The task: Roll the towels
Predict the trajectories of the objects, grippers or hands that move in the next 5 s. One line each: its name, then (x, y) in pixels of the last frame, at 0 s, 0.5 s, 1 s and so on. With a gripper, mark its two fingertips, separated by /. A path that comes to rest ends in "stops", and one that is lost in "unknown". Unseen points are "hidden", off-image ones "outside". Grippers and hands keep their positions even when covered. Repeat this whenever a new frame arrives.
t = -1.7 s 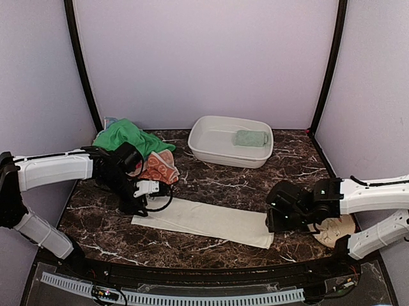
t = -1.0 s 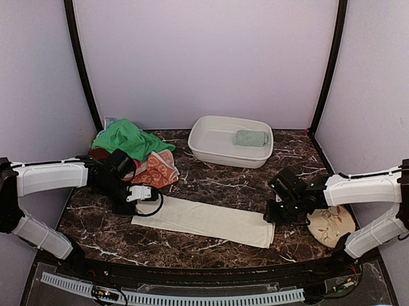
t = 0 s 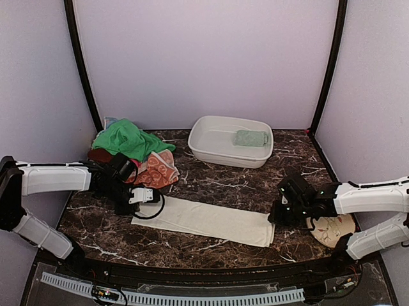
robot's left gripper: (138, 206)/(139, 210) (140, 199)/(140, 200) (138, 205)/(137, 216) (142, 208)/(140, 217) (141, 206)/(141, 206) (141, 201)/(139, 213) (143, 204)/(141, 215) (144, 205)/(143, 210) (146, 200)/(146, 200) (146, 197)/(145, 199) (145, 205)/(143, 214)
robot's right gripper: (269, 218)/(270, 218) (273, 211)/(274, 211) (275, 210)/(275, 210) (274, 211)/(274, 212) (274, 209)/(274, 209) (275, 208)/(275, 208) (274, 209)/(274, 209) (273, 209)/(274, 209) (274, 207)/(274, 207) (276, 206)/(276, 206) (275, 202)/(283, 204)

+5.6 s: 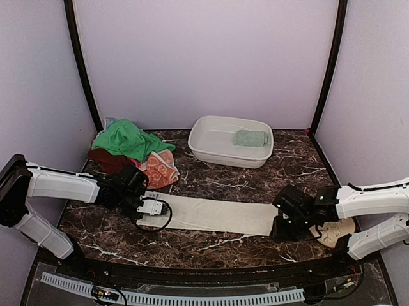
robot's left gripper: (146, 205)/(146, 206) (146, 204)/(146, 204) (148, 197)/(148, 198) (145, 208)/(143, 216) (148, 210)/(146, 216) (148, 211)/(147, 213) (147, 209)/(147, 210) (145, 205)/(145, 206) (146, 204)/(146, 214) (151, 203)/(150, 213) (153, 208)/(152, 216)
robot's right gripper: (270, 236)/(280, 236) (267, 234)/(270, 235) (276, 219)/(277, 219) (279, 211)/(279, 212) (279, 208)/(279, 208) (279, 208)/(279, 208) (278, 208)/(279, 209) (279, 207)/(280, 207) (279, 205)/(280, 205) (281, 204)/(281, 204) (282, 201)/(282, 201)

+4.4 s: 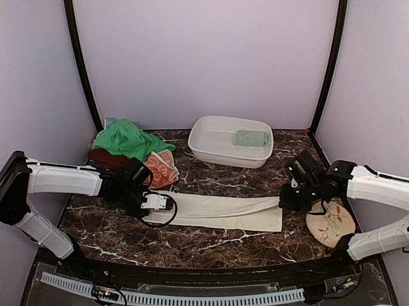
robot's left gripper: (151, 203)/(149, 213) (153, 207)/(152, 216) (155, 204)/(155, 208) (154, 203)/(154, 203) (153, 192)/(153, 192) (148, 211)/(148, 211) (148, 214)/(148, 214) (145, 219)/(145, 220) (144, 219)/(144, 220) (143, 219)/(143, 219) (145, 213)/(145, 214)
robot's right gripper: (281, 204)/(281, 204) (282, 201)/(282, 201) (282, 200)/(283, 200) (283, 200)/(283, 200) (283, 197)/(284, 198) (283, 210)/(284, 210) (282, 216)/(282, 217) (279, 222)/(279, 222) (277, 228)/(279, 228) (269, 200)/(280, 202) (261, 212)/(268, 212)

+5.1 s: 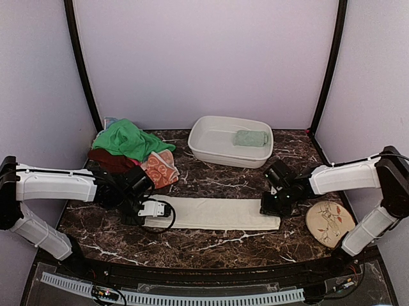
cream towel: (213, 214) (212, 214) (212, 215) (212, 215) (211, 215) (212, 215) (216, 217) (218, 218) (201, 220) (192, 221) (189, 222)
robot's left gripper: (144, 215)/(144, 216) (152, 204)/(153, 210) (152, 199)/(154, 208) (152, 194)/(154, 203) (151, 200)/(152, 208) (151, 201)/(153, 209) (158, 213)/(159, 223) (138, 182)/(143, 191) (127, 188)/(133, 196) stops
robot's right gripper: (261, 211)/(267, 212) (262, 212)/(268, 213) (265, 202)/(274, 202) (274, 204)/(288, 204) (272, 206)/(281, 206) (271, 205)/(272, 205) (288, 206)/(288, 206) (265, 179)/(265, 180) (202, 196)/(203, 196) (179, 197)/(180, 197) (170, 212)/(172, 212)

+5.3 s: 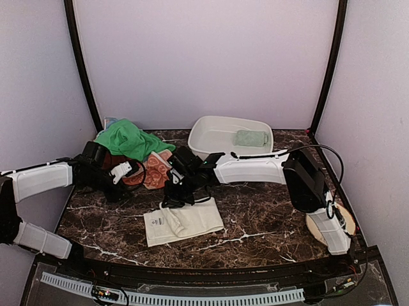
cream towel: (183, 221) (182, 221) (182, 222) (182, 222) (182, 222) (177, 221) (192, 225) (195, 225) (200, 228) (202, 222) (205, 217)
robot's left gripper: (127, 188)/(132, 196) (128, 192)/(133, 200) (128, 193)/(133, 201) (159, 188)/(162, 197) (151, 208)/(154, 217) (146, 200)/(150, 211) (161, 185)/(165, 197) (161, 190)/(164, 202) (167, 211)/(168, 221) (182, 187)/(184, 198) (184, 166)/(187, 189)
robot's right gripper: (163, 207)/(164, 207) (156, 208)/(159, 208) (155, 208)/(161, 210) (189, 203)/(193, 204) (201, 208)/(204, 209) (195, 210)/(198, 211) (221, 229)/(223, 230) (209, 206)/(212, 206) (218, 222)/(220, 222) (230, 235)/(232, 235) (224, 227)/(230, 225)

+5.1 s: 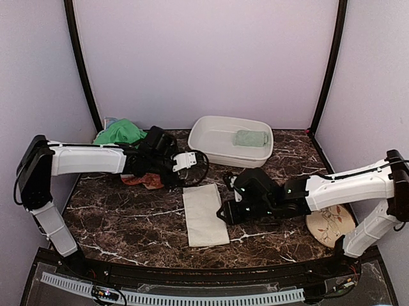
cream towel: (205, 215) (205, 215) (205, 215) (205, 215) (205, 215) (203, 215) (199, 215) (195, 212) stops
robot's left gripper: (182, 158)/(186, 182) (173, 187)/(175, 211) (176, 199)/(179, 220) (168, 193)/(173, 211) (158, 189)/(164, 207) (152, 195)/(157, 214) (149, 195)/(153, 216) (166, 213)/(163, 233) (180, 221)/(174, 240) (182, 222)/(178, 238) (181, 228)/(178, 237)
robot's right gripper: (217, 215)/(225, 213) (212, 179)/(220, 176) (215, 219)/(221, 211) (216, 256)/(216, 244) (218, 250)/(218, 241) (218, 244)/(218, 241) (208, 241)/(208, 240) (196, 238)/(196, 238) stops

